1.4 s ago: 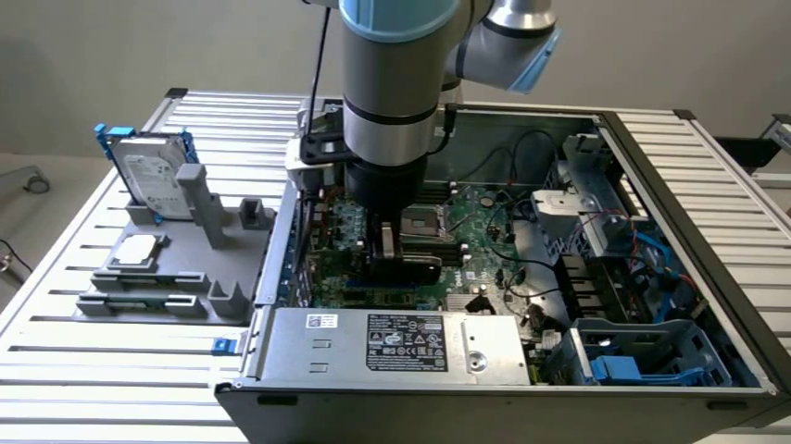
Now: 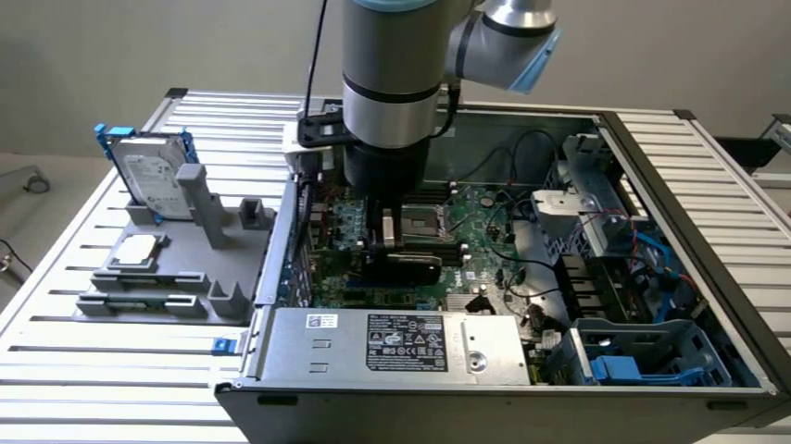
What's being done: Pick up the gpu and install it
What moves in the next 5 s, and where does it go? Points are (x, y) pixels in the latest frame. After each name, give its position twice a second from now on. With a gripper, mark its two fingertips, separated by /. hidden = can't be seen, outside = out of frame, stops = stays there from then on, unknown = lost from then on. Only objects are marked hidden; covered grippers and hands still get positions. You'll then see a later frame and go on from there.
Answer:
gripper: (377, 246)/(379, 258) (378, 250)/(378, 250) (378, 250)/(378, 250) (378, 249)/(378, 249) (378, 249)/(378, 249) (378, 249)/(378, 249) (378, 250)/(378, 251) (378, 251)/(378, 252) (378, 250)/(378, 250) (377, 241)/(377, 241) (370, 239)/(370, 239)

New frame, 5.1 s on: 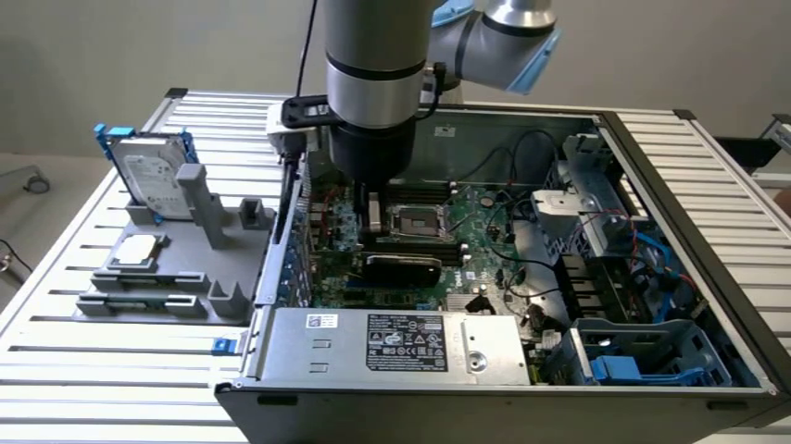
gripper: (368, 239)/(368, 239) (355, 238)/(355, 239) (343, 238)/(343, 238) (335, 238)/(335, 238) (330, 238)/(330, 238) (327, 238)/(327, 238) (324, 238)/(324, 238) (323, 236)/(323, 237) stops

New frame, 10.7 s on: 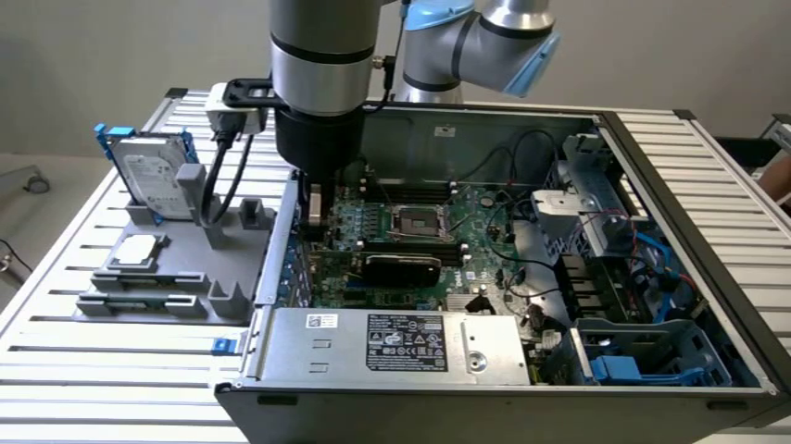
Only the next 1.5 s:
gripper: (315, 237)/(315, 238) (317, 238)/(317, 238) (323, 235)/(323, 235) (329, 224)/(329, 224)

